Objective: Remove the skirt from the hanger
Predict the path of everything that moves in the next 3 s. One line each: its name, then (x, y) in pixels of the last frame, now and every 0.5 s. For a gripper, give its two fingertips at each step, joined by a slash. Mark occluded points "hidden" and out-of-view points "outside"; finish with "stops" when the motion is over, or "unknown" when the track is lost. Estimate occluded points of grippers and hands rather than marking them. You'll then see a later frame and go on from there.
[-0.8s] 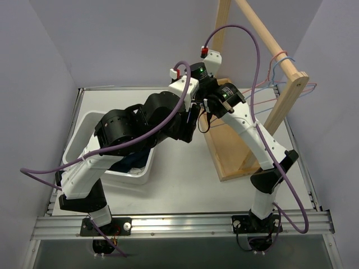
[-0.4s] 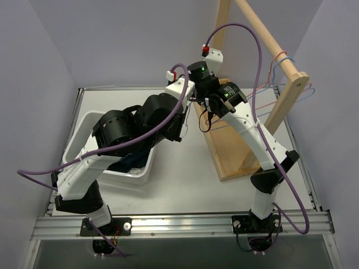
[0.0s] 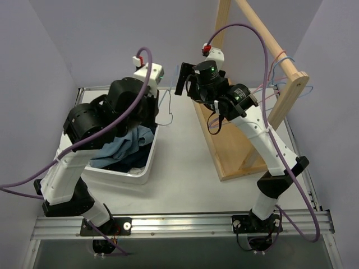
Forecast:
light blue wire hanger: (165, 103) (168, 101) (211, 71) (231, 53) (243, 63) (251, 56) (256, 53)
robot's left gripper: (157, 111)/(157, 111) (153, 103)/(153, 103) (188, 76)/(188, 76) (199, 55)/(199, 55) (209, 69)/(209, 70) (198, 84)/(212, 89) (174, 90)/(192, 94)
robot's right gripper: (177, 84)/(200, 89) (201, 96)/(201, 96) (210, 136)/(210, 136) (222, 140)/(222, 140) (226, 140)/(226, 140) (224, 140)/(230, 139) (211, 143)/(231, 144)

